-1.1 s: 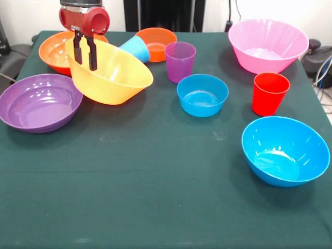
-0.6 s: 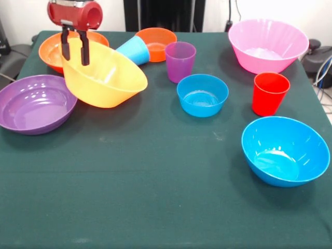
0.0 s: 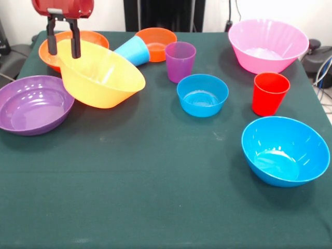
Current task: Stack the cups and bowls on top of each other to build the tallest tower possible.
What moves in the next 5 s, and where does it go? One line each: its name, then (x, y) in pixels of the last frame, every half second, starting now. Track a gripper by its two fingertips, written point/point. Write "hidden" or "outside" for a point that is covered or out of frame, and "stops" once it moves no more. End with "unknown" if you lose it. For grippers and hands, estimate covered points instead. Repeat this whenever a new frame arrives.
large yellow bowl: (99, 74) (99, 74) (99, 74) (99, 74) (99, 74) (104, 71) (106, 69) (106, 68) (112, 66) (123, 61) (131, 56)
wide orange bowl: (74, 53) (74, 53) (74, 53) (74, 53) (74, 53) (73, 53) (72, 52) (72, 52) (71, 52) (69, 51) (66, 49)
light blue cup: (132, 52) (132, 52) (132, 52) (132, 52) (132, 52) (131, 51) (129, 49) (129, 49) (127, 47) (122, 40) (114, 29)
small orange bowl: (156, 45) (156, 45) (156, 45) (156, 45) (156, 45) (156, 45) (156, 45) (156, 45) (156, 45) (158, 42) (162, 38)
translucent purple cup: (180, 62) (180, 62) (180, 62) (180, 62) (180, 62) (180, 62) (180, 62) (180, 62) (180, 62) (181, 62) (189, 63)
gripper: (74, 56)/(57, 53) (65, 53)/(47, 50) (48, 84)/(30, 80) (57, 117)/(40, 113) (81, 129)/(63, 126) (110, 110)/(94, 108) (110, 102)/(94, 100) (109, 101)/(93, 100) (120, 94)/(104, 92) (150, 69)/(135, 69) (174, 0)/(159, 3)

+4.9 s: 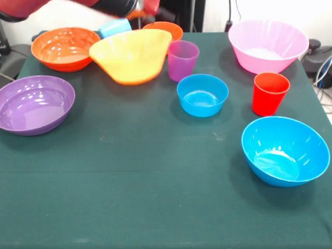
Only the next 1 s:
light blue cup: (116, 31) (108, 22) (103, 19)
translucent purple cup: (183, 61) (216, 70) (216, 71)
gripper: (171, 16)/(157, 19) outside outside

